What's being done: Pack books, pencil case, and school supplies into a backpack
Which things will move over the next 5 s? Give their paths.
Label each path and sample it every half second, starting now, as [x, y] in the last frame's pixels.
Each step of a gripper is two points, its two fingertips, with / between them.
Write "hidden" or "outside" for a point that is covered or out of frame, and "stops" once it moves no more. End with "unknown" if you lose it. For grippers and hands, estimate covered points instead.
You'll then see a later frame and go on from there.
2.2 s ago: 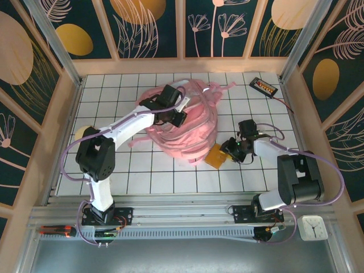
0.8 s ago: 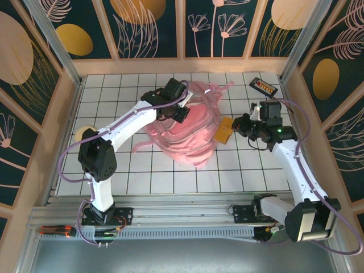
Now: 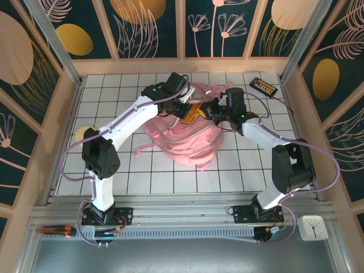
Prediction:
pink backpack: [185, 125] [185, 125] [193, 127] [201, 129] [196, 126] [167, 118] [161, 117] [167, 117] stops
small orange notebook: [190, 113] [186, 114] [191, 120] [199, 125] [193, 123] [160, 115] [159, 110] hidden hidden hidden hidden
small clear plastic stationery case: hidden hidden hidden hidden hidden hidden [251, 129] [251, 129] [251, 129] [251, 129] [240, 129]
robot's left gripper: [186, 109]/[186, 110] [186, 109]/[187, 109] [184, 108]/[185, 108] [192, 111]/[193, 111] [196, 109]/[196, 109] [153, 106]/[154, 106] [155, 110]/[156, 110] [169, 110]/[169, 110] stops
robot's right gripper: [198, 108]/[198, 108] [189, 109]/[190, 109] [190, 108]/[197, 116] [201, 111]/[215, 123] [201, 109]/[211, 121] [191, 87]/[194, 92] [250, 89]/[259, 106] [257, 120]/[264, 138] [253, 118]/[260, 135] [253, 120]/[259, 135] [252, 125]/[257, 135]

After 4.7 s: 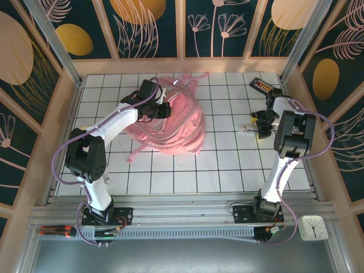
small clear plastic stationery case: [251, 129] [233, 128] [216, 127] [217, 132] [218, 137] [220, 140] [201, 130] [183, 120] [175, 116] hidden hidden
robot's left gripper: [169, 111]/[170, 111] [169, 111]/[170, 111] [169, 113]/[170, 113] [168, 113]/[168, 113] [167, 113]/[167, 113] [166, 112]/[167, 112] [167, 107]/[168, 107] [170, 105]/[170, 105] [170, 104]/[170, 104] [171, 106]/[179, 104] [147, 106]/[165, 101]
robot's right gripper: [253, 123]/[258, 135] [249, 126]/[254, 134] [212, 121]/[220, 124] [209, 134]/[222, 133] [210, 141]/[222, 139] [213, 141]/[221, 140] [186, 108]/[191, 111] [174, 110]/[178, 114] [172, 109]/[179, 117] [190, 101]/[200, 108] [187, 113]/[202, 119]

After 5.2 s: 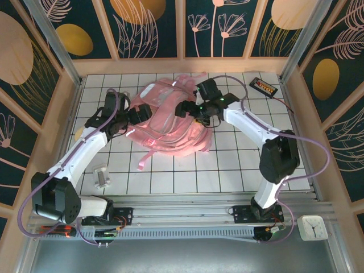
robot's left gripper: [130, 117]/[148, 110] [129, 124]/[146, 116] [145, 127]/[156, 120] [160, 114]/[166, 110] [163, 114]/[170, 111] [172, 111]/[173, 111] [175, 110]/[176, 110] [175, 110]/[176, 110] [175, 110]/[175, 110] [173, 109]/[173, 109] [162, 112]/[173, 107]
robot's right gripper: [177, 115]/[194, 119] [182, 119]/[189, 121] [195, 105]/[196, 106] [195, 102]/[196, 102] [196, 102]/[196, 102] [198, 100]/[215, 104] [184, 129]/[194, 129] [187, 124]/[192, 125] [191, 124]/[191, 124] [202, 120]/[202, 120] [203, 117]/[203, 117]

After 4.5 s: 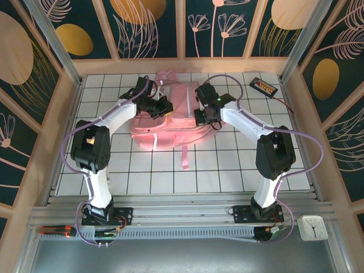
pink backpack: [173, 113] [173, 113] [173, 113] [174, 114] [179, 115] [183, 116] [186, 117] [185, 117] [183, 117] [180, 118] [173, 118]
robot's left gripper: [173, 109]/[173, 109] [162, 112]/[173, 107] [146, 147]/[152, 132] [148, 137]/[150, 120] [140, 111]/[145, 96] [162, 138]/[165, 125] [170, 132]/[171, 125] [172, 129]/[172, 129] [168, 128]/[168, 128] [158, 129]/[158, 129] [147, 121]/[147, 121]
robot's right gripper: [202, 119]/[202, 119] [203, 118]/[203, 118] [200, 121]/[200, 121] [189, 132]/[189, 132] [179, 136]/[179, 136] [178, 136]/[178, 136] [178, 136]/[178, 136] [181, 137]/[181, 137] [199, 134]/[199, 134] [210, 118]/[210, 118] [200, 127]/[200, 127]

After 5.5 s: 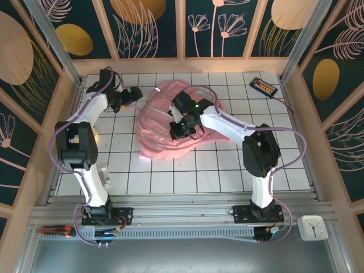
robot's left gripper: [125, 105]/[140, 95] [143, 137]/[150, 121] [155, 135]/[158, 119] [154, 145]/[156, 133] [157, 141]/[157, 141] [148, 140]/[148, 140] [149, 139]/[149, 139] [140, 144]/[148, 130] [114, 144]/[128, 130] [91, 136]/[109, 126] [86, 138]/[105, 127]
robot's right gripper: [173, 137]/[173, 137] [171, 136]/[171, 136] [171, 136]/[171, 136] [170, 136]/[170, 136] [171, 135]/[171, 135] [187, 132]/[187, 132] [187, 124]/[194, 123] [216, 102]/[231, 110] [227, 107]/[245, 104] [243, 120]/[261, 120] [240, 128]/[258, 127]

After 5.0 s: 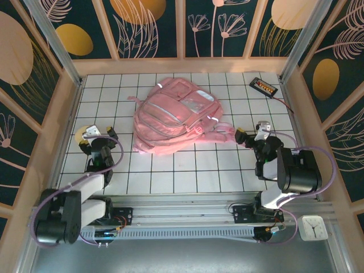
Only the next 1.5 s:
robot's left gripper: [86, 138]/[105, 127] [97, 125]/[117, 120] [94, 126]/[114, 120] [93, 126]/[113, 120]

